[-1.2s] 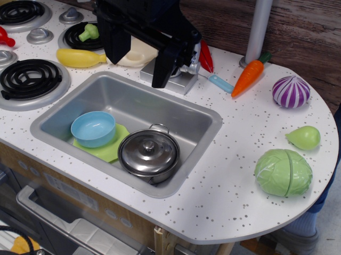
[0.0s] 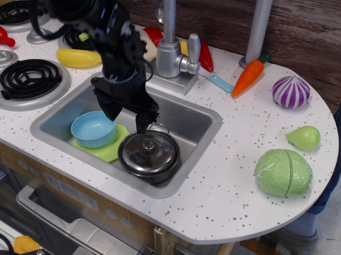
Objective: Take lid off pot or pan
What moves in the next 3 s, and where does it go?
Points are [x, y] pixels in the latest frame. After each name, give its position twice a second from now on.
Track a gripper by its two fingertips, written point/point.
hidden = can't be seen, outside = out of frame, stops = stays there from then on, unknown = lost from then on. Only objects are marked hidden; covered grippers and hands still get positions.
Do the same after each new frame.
steel pot lid: [149, 152] [149, 152] [149, 152] [149, 152] [153, 149] [172, 137] [192, 140]
black robot gripper: [112, 119]/[141, 133] [123, 128]/[145, 139] [133, 137]/[148, 144] [144, 146]/[152, 150] [150, 143]/[158, 146] [169, 129]/[180, 132] [188, 132]/[200, 136]

